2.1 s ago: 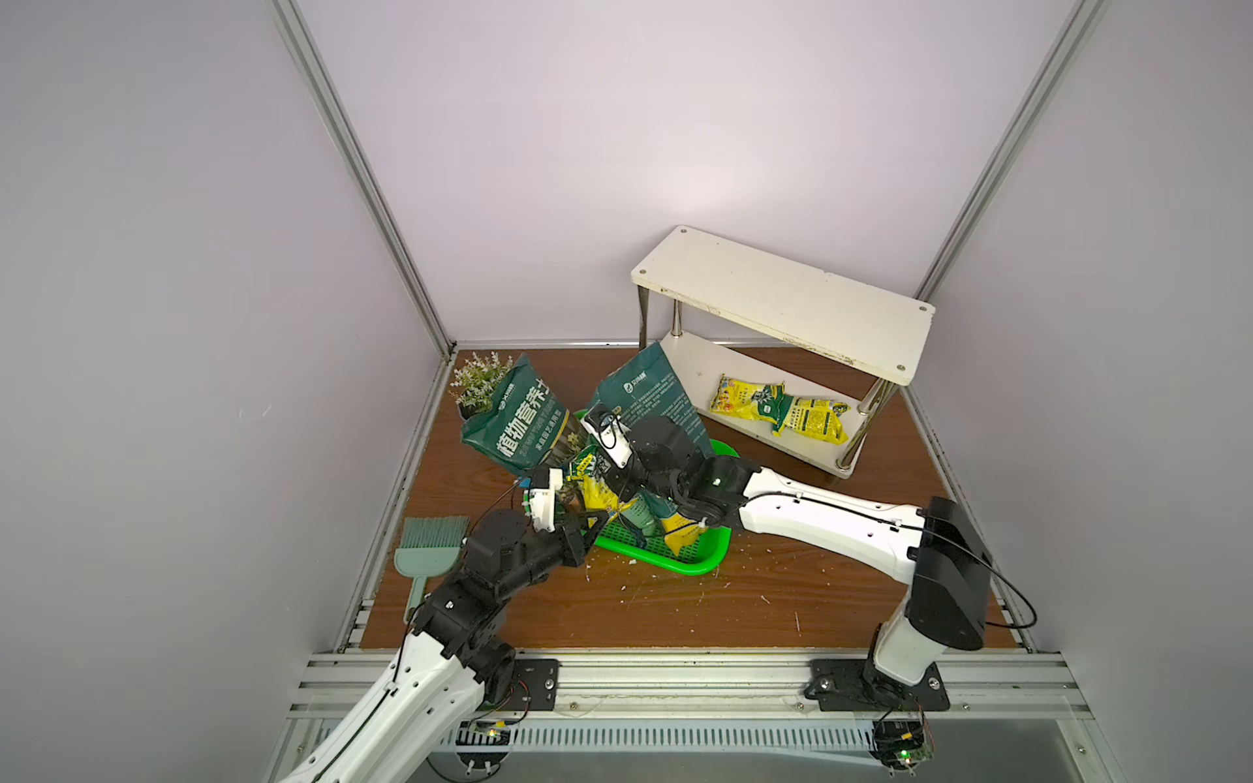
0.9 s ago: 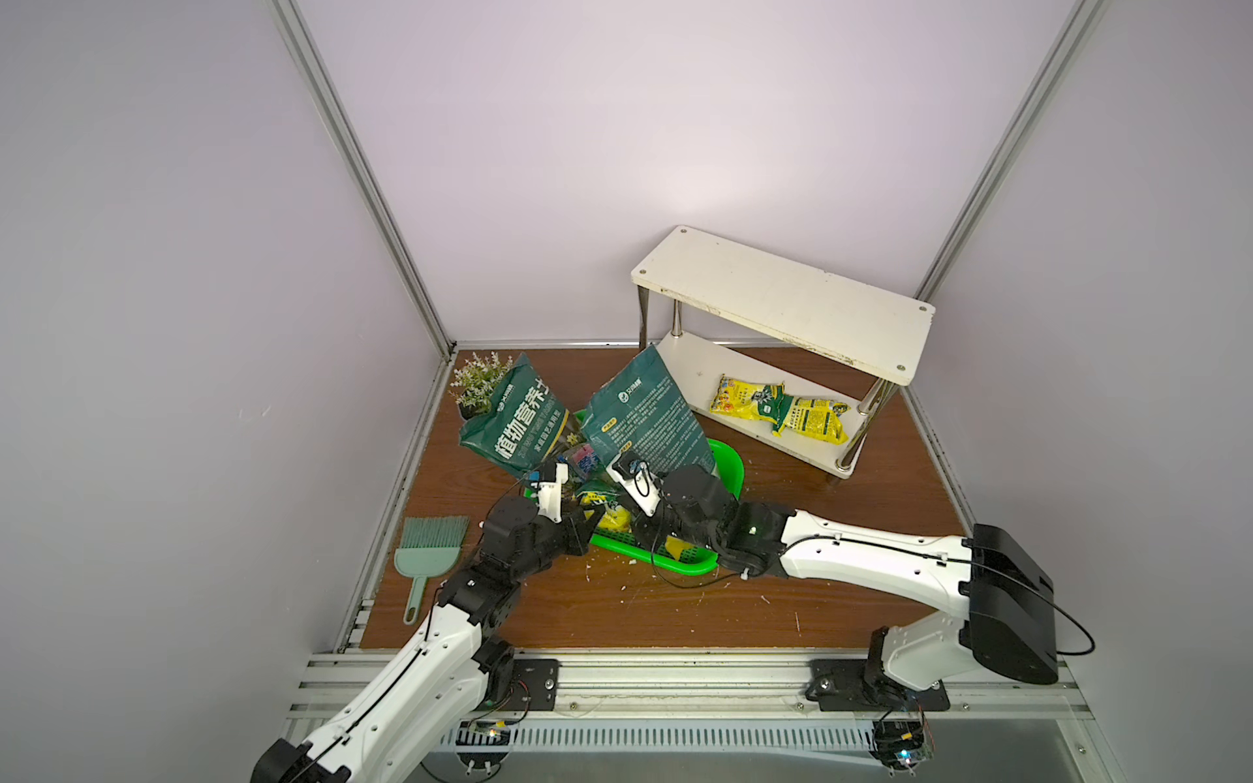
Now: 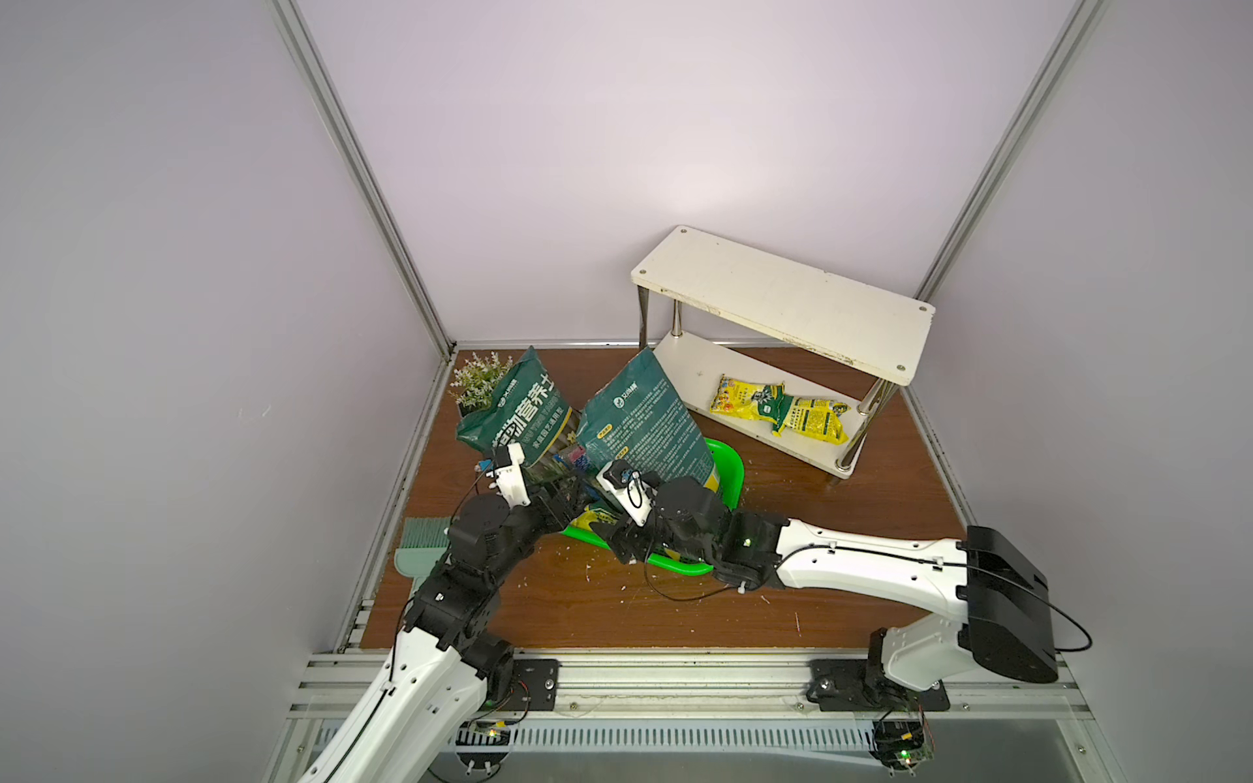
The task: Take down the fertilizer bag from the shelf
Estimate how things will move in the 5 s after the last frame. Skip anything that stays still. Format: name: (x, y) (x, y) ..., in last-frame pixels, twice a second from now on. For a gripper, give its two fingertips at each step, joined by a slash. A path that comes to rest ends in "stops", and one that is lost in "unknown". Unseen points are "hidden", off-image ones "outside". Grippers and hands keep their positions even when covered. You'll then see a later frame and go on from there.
yellow fertilizer bag: (748, 399) (748, 399) (748, 399) (748, 399) (745, 396) (736, 387) (734, 395) (722, 416) (695, 490) (674, 537) (655, 536)
robot's left gripper: (563, 476)/(581, 470) (533, 346)/(562, 335) (479, 361)/(515, 346) (468, 359)/(508, 347) (464, 360)/(504, 347) (459, 363)/(497, 348) stops
robot's right gripper: (592, 521)/(622, 483) (719, 417)/(759, 408) (759, 422)/(777, 428) (750, 407)/(775, 424) (749, 399)/(772, 416) (751, 393)/(751, 393) (731, 385)/(731, 385) (721, 394)/(721, 394) (695, 491)/(695, 491) (679, 533)/(679, 533) (659, 529)/(659, 529)

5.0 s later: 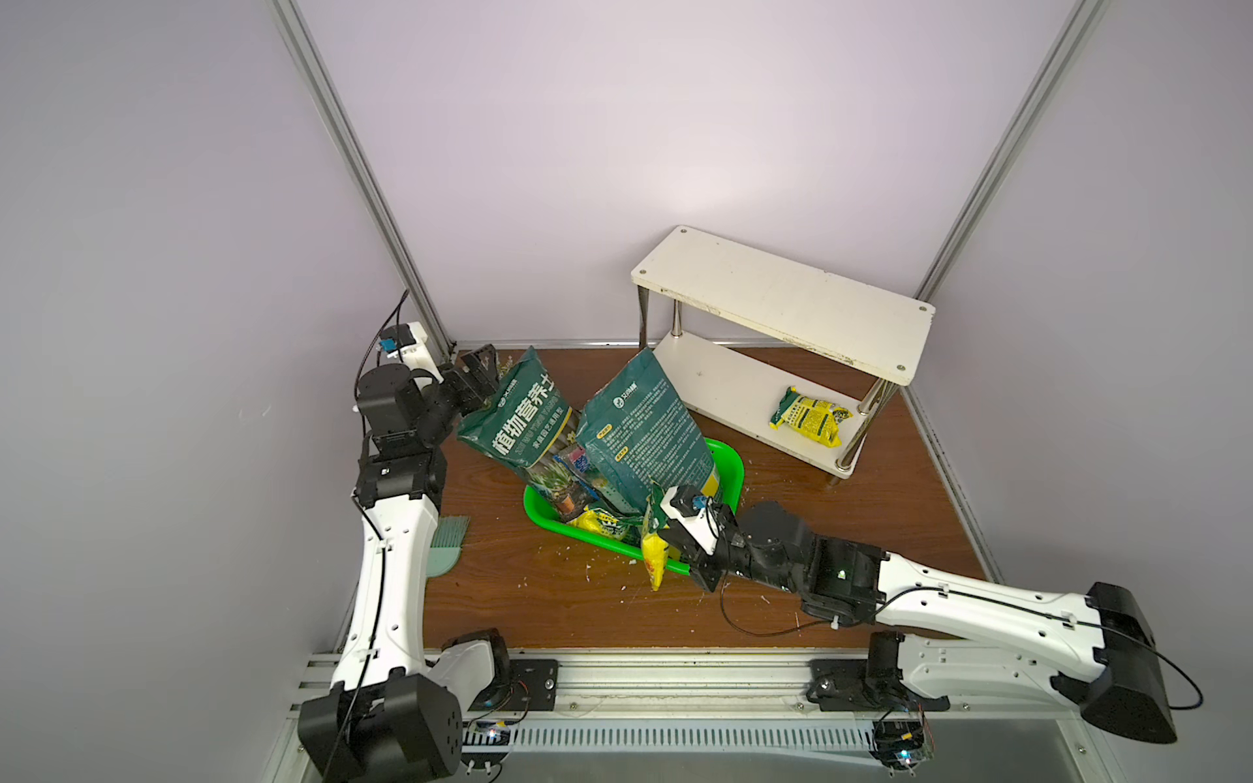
yellow fertilizer bag: (654, 536) (687, 516) (689, 530) (703, 502) (701, 487) stops
robot's right gripper: (660, 527)/(660, 527) (694, 481)/(694, 481) (689, 511)/(689, 511) (701, 480)/(701, 480) (686, 460)/(686, 460) (693, 485)/(693, 485) (700, 487)/(700, 487) (718, 498)/(752, 474) (780, 454)/(819, 468) (804, 428)/(838, 460) (808, 420)/(835, 450)

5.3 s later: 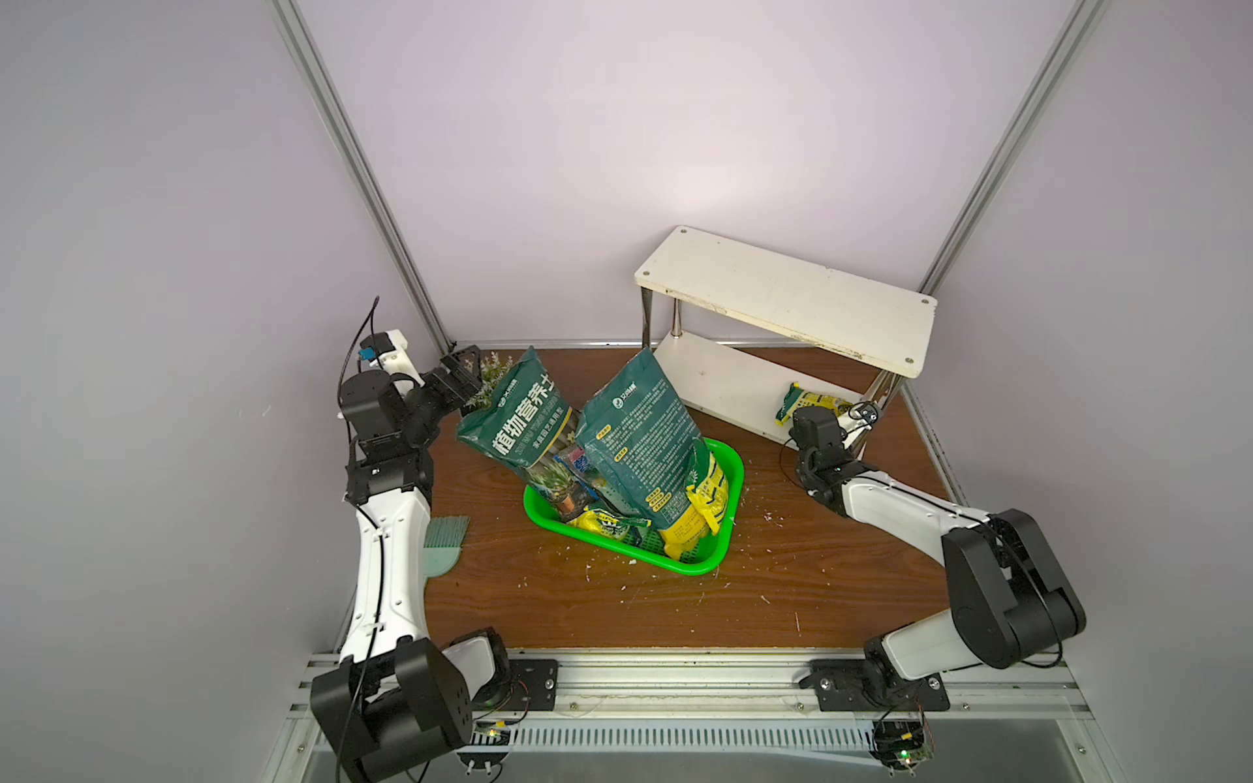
yellow fertilizer bag: (814, 411) (816, 411) (818, 410) (818, 409) (816, 408) (790, 407) (752, 432) (723, 474) (701, 504) (679, 512) (661, 508)
robot's right gripper: (828, 422)/(829, 423) (809, 414)/(835, 446) (808, 420)/(832, 459) (814, 400)/(836, 439) (827, 409)/(834, 420) (795, 401)/(797, 402) (781, 410)/(784, 410) (711, 507)/(714, 505) (715, 508)/(718, 506) (683, 508)/(686, 506) (634, 512)/(637, 510)

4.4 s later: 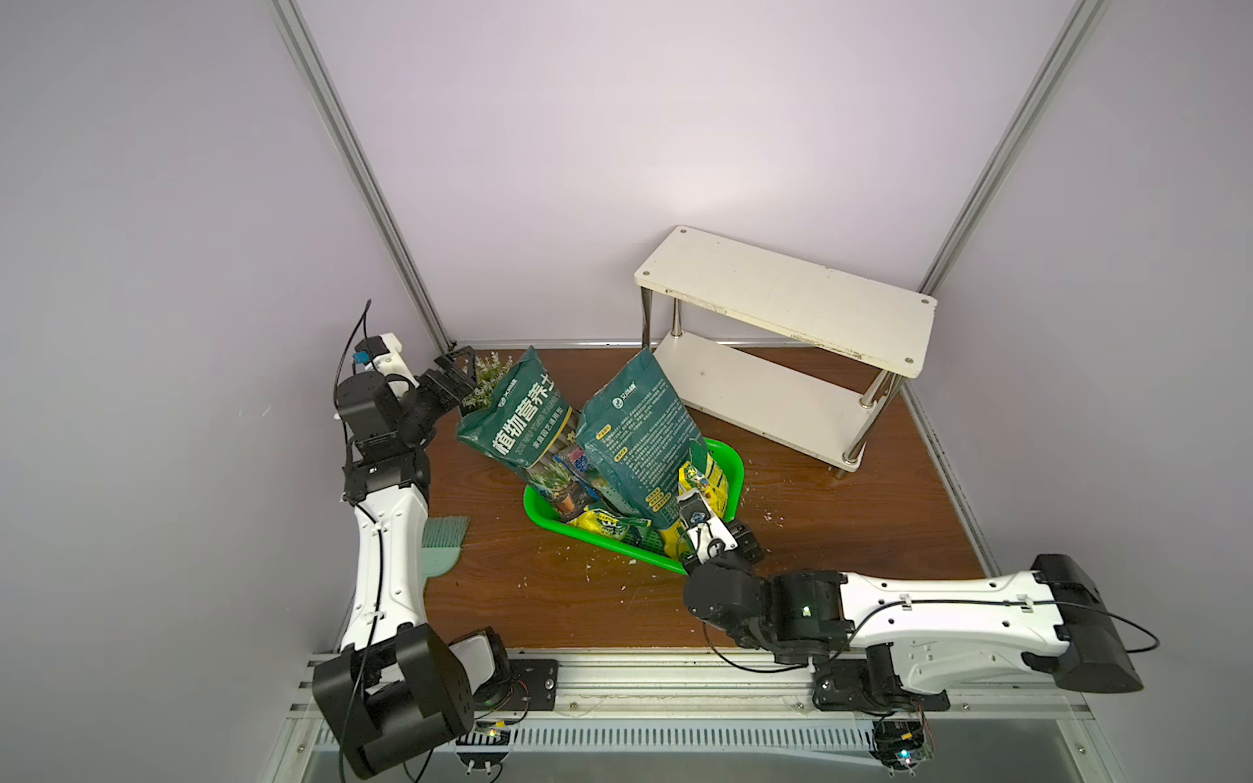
yellow fertilizer bag: (687, 513) (658, 511) (669, 499) (666, 487) (683, 491) (689, 489) (688, 493) (687, 502) stops
teal soil bag with small print: (648, 452) (648, 452) (645, 444) (638, 429) stops
robot's left gripper: (442, 371)/(471, 350) (442, 371)/(471, 350) (441, 372)/(470, 350) (441, 372)/(470, 350) (442, 373)/(471, 352) (442, 373)/(471, 352) (441, 375)/(471, 353) (444, 387)/(474, 365) (444, 479)/(474, 451) (422, 490)/(460, 464) (394, 530)/(430, 489)
robot's right gripper: (696, 509)/(700, 508) (638, 514)/(640, 513) (656, 502)/(658, 500) (638, 484)/(641, 483) (665, 492)/(667, 491) (668, 484)/(670, 483) (671, 498)/(674, 497) (668, 531)/(708, 507) (790, 441)/(843, 449) (870, 470)/(919, 500) (867, 471)/(918, 497)

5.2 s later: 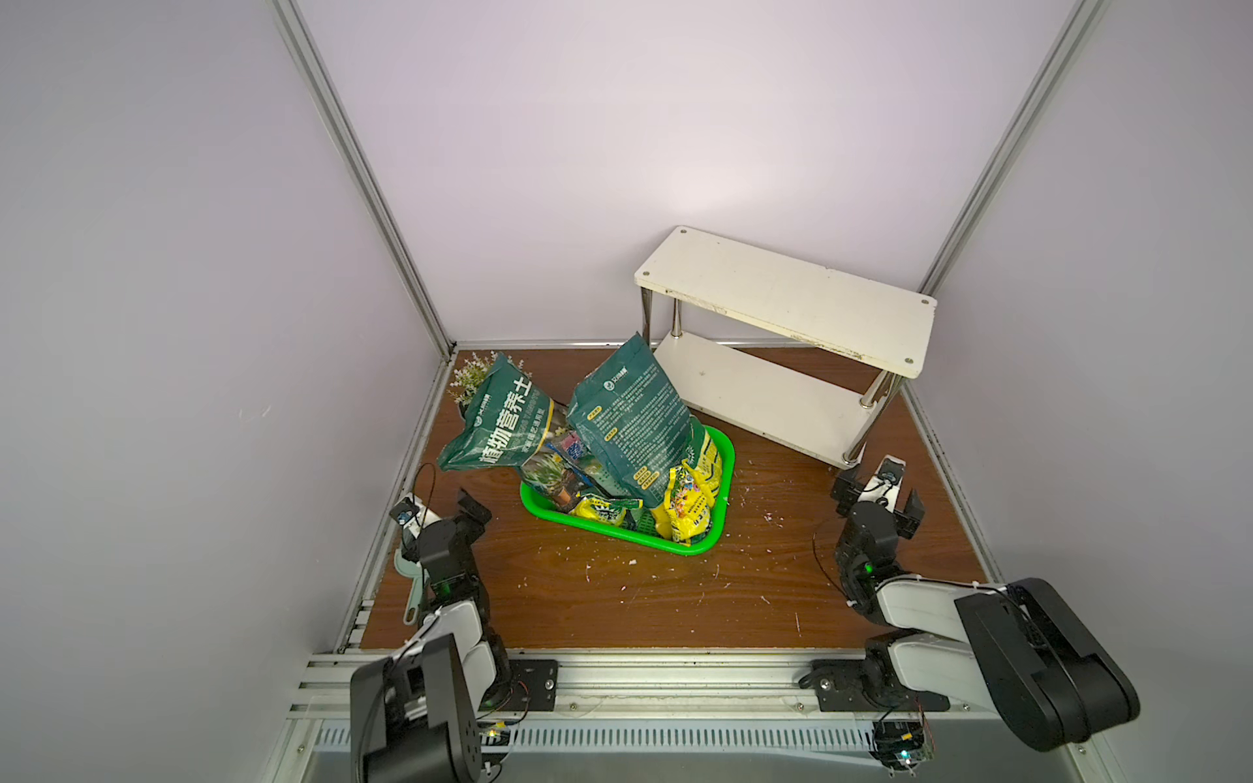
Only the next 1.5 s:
robot's left gripper: (426, 521)/(464, 488) (454, 474)/(498, 457) (485, 449)/(532, 446) (486, 443)/(533, 443)
robot's right gripper: (859, 465)/(911, 487) (834, 445)/(885, 456) (823, 458)/(872, 464) (822, 454)/(871, 460)

